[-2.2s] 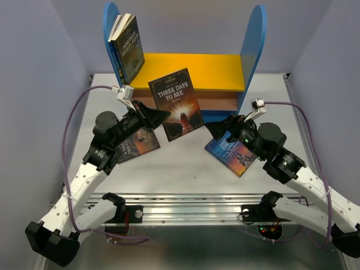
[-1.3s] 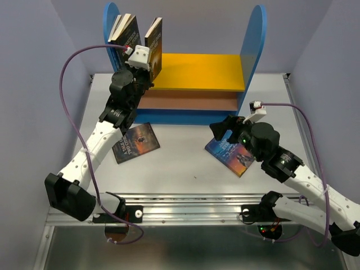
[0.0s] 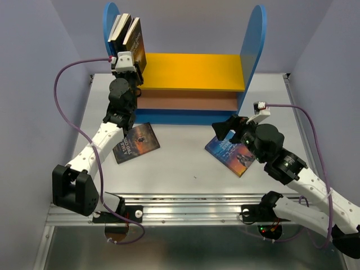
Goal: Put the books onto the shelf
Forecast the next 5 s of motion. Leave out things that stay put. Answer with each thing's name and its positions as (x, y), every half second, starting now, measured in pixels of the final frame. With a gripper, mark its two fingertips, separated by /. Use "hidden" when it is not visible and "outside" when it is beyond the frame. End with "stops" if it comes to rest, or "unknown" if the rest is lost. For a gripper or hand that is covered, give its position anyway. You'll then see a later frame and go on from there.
blue Jane Eyre book: (232, 152) (232, 152) (232, 152) (232, 152) (232, 152) (232, 152) (232, 152) (227, 152) (216, 152) (214, 152) (213, 151)
robot's left gripper: (125, 63)/(135, 63) (120, 67)/(128, 65) (120, 70)/(126, 68) (115, 73)/(129, 68) (112, 77)/(132, 70) (157, 130)/(170, 126) (179, 161)/(190, 157) (193, 164)/(205, 160) (196, 165)/(208, 160) (193, 159)/(203, 156) (196, 156)/(201, 155)
robot's right gripper: (214, 122)/(231, 123) (214, 123)/(231, 123) (213, 124)/(230, 124) (213, 124)/(230, 124) (212, 127)/(229, 128) (229, 134)/(247, 140) (244, 136)/(259, 144) (236, 142)/(249, 150) (216, 156)/(227, 161) (215, 153)/(226, 159) (215, 151)/(225, 156)

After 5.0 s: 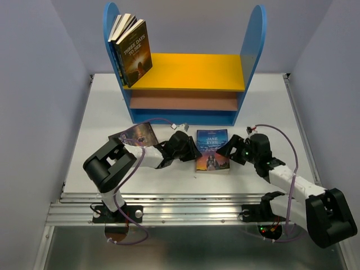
blue Jane Eyre book: (213, 151) (211, 148) (211, 148) (213, 149) (211, 144) (206, 135) (205, 131) (205, 129) (200, 129) (181, 92) (172, 61)
robot's left gripper: (196, 156)/(201, 155) (197, 156)/(201, 155) (197, 156)/(201, 155) (194, 157)/(205, 155) (180, 141)/(193, 139) (181, 140)/(192, 140) (189, 135)/(193, 135) (192, 132)/(196, 133) (191, 129)/(195, 130) (171, 84)/(177, 87) (164, 55)/(171, 57)
robot's right gripper: (215, 151)/(225, 156) (213, 147)/(223, 151) (214, 150)/(220, 152) (216, 151)/(219, 152) (220, 142)/(222, 142) (217, 138)/(218, 137) (216, 138)/(217, 136) (214, 136)/(215, 135) (214, 130)/(222, 128) (221, 124)/(233, 123) (219, 122)/(232, 120)

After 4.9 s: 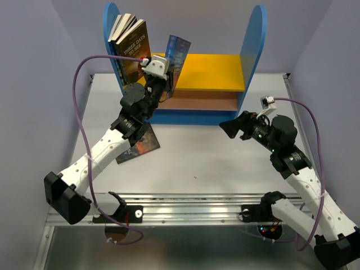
blue Jane Eyre book: (173, 68) (167, 32) (168, 41) (157, 48) (146, 52) (139, 52) stops
robot's left gripper: (165, 61)/(173, 63) (159, 27)/(166, 28) (161, 37)/(168, 38) (148, 56)/(155, 57) (140, 59)/(147, 59) (131, 58)/(138, 57) (128, 60)/(137, 58) (126, 61)/(141, 58) (119, 65)/(141, 62) (122, 65)/(142, 62) (170, 79)/(191, 80)

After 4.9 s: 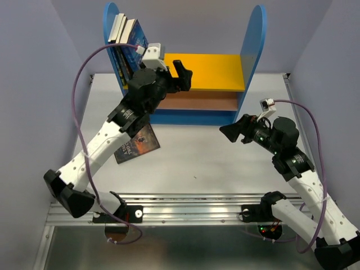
blue Jane Eyre book: (139, 53) (138, 53) (138, 52) (140, 51) (140, 51) (137, 52) (132, 53) (128, 54) stops
robot's left gripper: (169, 72)/(191, 72) (147, 73)/(169, 71) (145, 70)/(166, 69) (151, 73)/(171, 72) (164, 67)/(183, 68) (166, 66)/(185, 67) (151, 66)/(170, 60) (143, 68)/(162, 60) (147, 67)/(166, 62) (149, 57)/(169, 54) (152, 56)/(172, 62)

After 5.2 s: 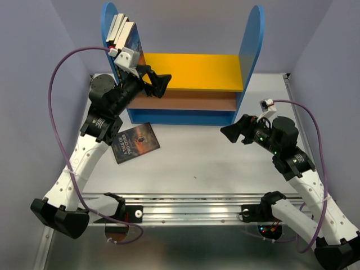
blue Jane Eyre book: (130, 54) (132, 53) (133, 53) (134, 52) stops
robot's left gripper: (151, 66)/(170, 74) (137, 78)/(155, 86) (135, 76)/(150, 86) (138, 74)/(151, 83) (139, 72)/(152, 80) (137, 69)/(150, 78) (137, 69)/(151, 78) (133, 69)/(148, 80) (126, 98)/(141, 99) (116, 153)/(128, 137) (104, 156)/(112, 139)
robot's right gripper: (221, 129)/(234, 127) (218, 130)/(231, 129) (216, 131)/(229, 129) (216, 130)/(229, 129) (216, 130)/(229, 129) (216, 130)/(230, 129) (217, 130)/(230, 129) (216, 132)/(229, 130) (208, 140)/(220, 136) (178, 160)/(192, 152) (154, 147)/(169, 140)

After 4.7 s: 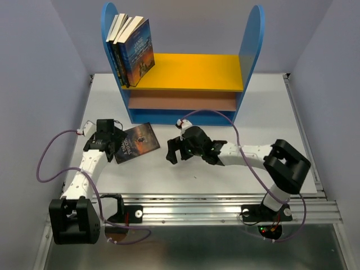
dark A Tale of Two Cities book: (134, 143) (134, 143) (134, 142) (134, 141) (135, 140) (136, 140) (136, 140) (137, 140) (137, 140) (137, 140) (142, 144)
robot's left gripper: (112, 153)/(122, 137) (106, 159)/(113, 143) (112, 147)/(114, 143) (112, 143)/(114, 140) (113, 142)/(115, 138) (114, 141)/(116, 138) (114, 141)/(116, 138) (115, 141)/(117, 139) (115, 141)/(117, 139) (115, 141)/(117, 139) (117, 145)/(128, 131)
robot's right gripper: (167, 156)/(181, 148) (150, 145)/(166, 139) (143, 145)/(157, 138) (142, 148)/(156, 139) (142, 148)/(157, 139) (142, 145)/(157, 139) (143, 137)/(159, 132) (142, 136)/(157, 132) (142, 138)/(154, 132) (146, 137)/(150, 134) (154, 138)/(154, 138)

